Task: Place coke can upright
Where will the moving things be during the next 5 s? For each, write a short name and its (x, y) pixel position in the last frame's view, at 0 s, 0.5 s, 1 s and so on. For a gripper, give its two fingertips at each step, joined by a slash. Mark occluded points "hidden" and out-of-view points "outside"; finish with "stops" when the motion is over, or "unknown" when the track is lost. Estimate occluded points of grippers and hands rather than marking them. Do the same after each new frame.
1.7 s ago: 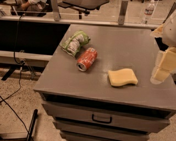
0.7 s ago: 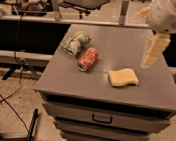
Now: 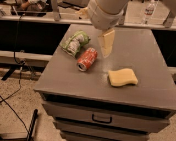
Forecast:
red coke can: (87, 59) (87, 59) (87, 59) (87, 59) (87, 59) (87, 59) (87, 59) (87, 59) (86, 58) (84, 52) (87, 46)
robot gripper: (105, 57)/(75, 13) (104, 56)/(72, 15) (105, 56)/(68, 23) (110, 64)/(72, 39) (110, 70)/(72, 50) (107, 74)/(70, 56) (106, 75)/(68, 58) (99, 74)/(71, 62) (90, 71)/(75, 64) (86, 64)/(72, 55) (87, 57)/(74, 45)

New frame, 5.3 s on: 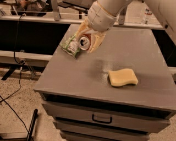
red coke can: (90, 42) (93, 46) (97, 50) (91, 53) (85, 51) (86, 55) (87, 58) (86, 59) (85, 59) (89, 59) (88, 58)
robot gripper: (88, 53)/(77, 39) (90, 54)/(81, 41) (91, 55)/(85, 42) (85, 55)/(81, 42) (80, 52)/(77, 39) (81, 56)/(78, 42) (81, 59)/(79, 46) (81, 60)/(78, 47) (80, 60)/(77, 47) (86, 67)/(78, 41) (89, 68)/(79, 38)

